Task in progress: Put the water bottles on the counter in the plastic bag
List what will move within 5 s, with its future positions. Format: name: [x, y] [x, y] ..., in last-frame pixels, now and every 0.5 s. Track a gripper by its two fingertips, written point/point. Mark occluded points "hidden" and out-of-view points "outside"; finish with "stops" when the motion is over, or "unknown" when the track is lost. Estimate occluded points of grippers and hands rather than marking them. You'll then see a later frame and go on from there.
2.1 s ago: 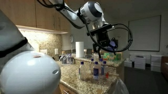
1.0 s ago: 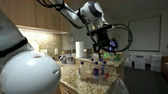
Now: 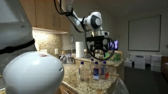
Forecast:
clear water bottle with blue label: [96, 71] [96, 71] [96, 71] [96, 71] [96, 71] [95, 71] [95, 71] [94, 71] [95, 70] [97, 68] [103, 74]
gripper: [105, 57]/[95, 56] [99, 60]/[91, 58] [98, 64]/[90, 62] [98, 64]/[92, 63] [96, 65]/[94, 65] [97, 65]/[94, 65] [99, 63]/[92, 63] [96, 63]/[92, 63] [96, 63]/[92, 63] [98, 60]/[95, 60] [104, 64]/[100, 64]

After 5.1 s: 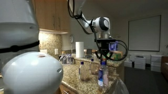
clear water bottle with blue label: [103, 75] [112, 83] [119, 90] [118, 92] [115, 93] hidden hidden hidden hidden hidden hidden
gripper: [106, 65]/[102, 64] [122, 69]/[117, 68] [122, 79]/[118, 78] [118, 83]/[114, 82] [119, 84]/[115, 82] [123, 73]/[114, 71] [113, 59]/[105, 58] [108, 61]/[100, 59] [106, 63]/[101, 62] [108, 64]/[102, 63] [108, 64]/[103, 63]

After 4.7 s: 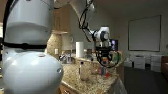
water bottle with red flower label: [105, 70] [106, 70] [111, 70] [118, 73] [119, 82] [116, 89] [116, 91] [116, 91] [114, 93] hidden hidden
gripper: [109, 64]/[101, 63] [108, 64]/[104, 63] [109, 64]/[106, 63] [121, 64]/[117, 64] [123, 73]/[119, 72] [120, 81]/[116, 79] [118, 83]/[114, 81] [119, 82]/[115, 81] [118, 88]/[114, 87] [117, 91]/[112, 89] [119, 86]/[110, 81]

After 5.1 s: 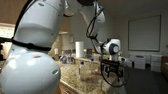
water bottle with pink and blue label: [101, 67] [101, 67] [101, 67] [101, 67] [101, 67] [101, 67] [102, 67] [104, 67] [114, 67] [122, 76] [121, 87]
gripper: [118, 82]/[109, 78] [108, 56]/[100, 55] [103, 53]/[96, 52] [104, 57]/[96, 56] [105, 59]/[98, 59] [104, 61]/[100, 60] [103, 61]/[101, 61] [105, 60]/[102, 60] [114, 58]/[111, 58] [125, 65]/[121, 65] [125, 80]/[121, 79]

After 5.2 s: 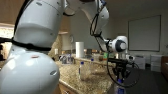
water bottle with pink and blue label: [119, 91] [117, 93] [115, 93] hidden hidden hidden hidden hidden hidden hidden hidden
gripper: [122, 83]/[119, 81] [119, 85]/[115, 83] [117, 89]/[114, 87] [117, 90]/[113, 88] [122, 86]/[114, 82] [116, 67]/[107, 65] [107, 59]/[98, 58] [107, 59]/[99, 59] [101, 59]/[93, 58] [95, 58]/[88, 57] [95, 59]/[88, 59]

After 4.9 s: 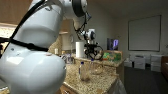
clear water bottle with blue cap: [92, 67] [92, 67] [92, 67] [92, 67] [93, 66] [100, 65] [112, 63] [121, 67] [121, 74] [121, 82] [116, 89]
gripper: [94, 59]/[88, 58] [96, 59]/[89, 59] [96, 61]/[89, 60] [93, 62]/[90, 61] [94, 61]/[91, 61] [102, 58]/[99, 58] [113, 57]/[110, 57] [122, 59]/[119, 59] [123, 66]/[120, 66] [124, 76]/[120, 74] [120, 82]/[117, 80]

